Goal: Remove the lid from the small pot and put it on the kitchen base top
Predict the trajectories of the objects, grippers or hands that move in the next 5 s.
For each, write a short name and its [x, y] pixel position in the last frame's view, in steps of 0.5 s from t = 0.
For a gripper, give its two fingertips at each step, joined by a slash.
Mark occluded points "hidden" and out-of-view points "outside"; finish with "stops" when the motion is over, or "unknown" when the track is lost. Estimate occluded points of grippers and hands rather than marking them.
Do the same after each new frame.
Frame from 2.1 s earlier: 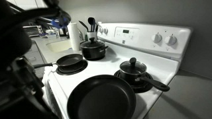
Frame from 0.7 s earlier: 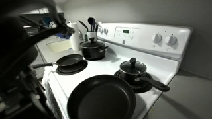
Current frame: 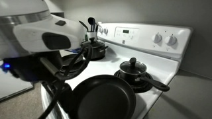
black two-finger gripper: [69, 104]/[70, 114] [83, 82]/[78, 92] [96, 71]/[91, 80] [102, 68]/[97, 76] [105, 64]/[110, 73] [113, 60]/[127, 66] [121, 59]/[139, 61] [122, 59]/[140, 61] [119, 60]/[135, 64] stops

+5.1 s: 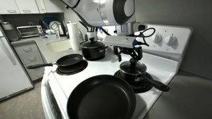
small glass lid with black knob: [133, 67] [133, 67] [133, 67] [133, 67] [136, 65] [138, 63] [142, 60] [160, 59] [181, 67] [194, 77] [203, 86]
black two-finger gripper: [120, 61]/[134, 65] [122, 60]/[138, 64] [126, 61]/[137, 64] [131, 62]/[137, 64] [133, 60]/[139, 61] [135, 58]/[142, 59] [139, 55]/[146, 56] [156, 53]/[165, 54] [175, 60]/[186, 61] [190, 69]/[199, 71] [202, 77]/[209, 79]

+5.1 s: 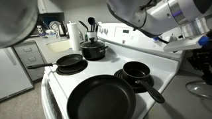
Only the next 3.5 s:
small glass lid with black knob: [205, 89] [203, 95] [201, 102] [200, 108] stops
black two-finger gripper: [205, 79]/[211, 82] [205, 87]/[211, 91] [204, 94]/[211, 100] [201, 96]/[211, 104] [191, 78]/[205, 84] [180, 60]/[198, 65] [163, 52]/[179, 56] [146, 43]/[161, 46]

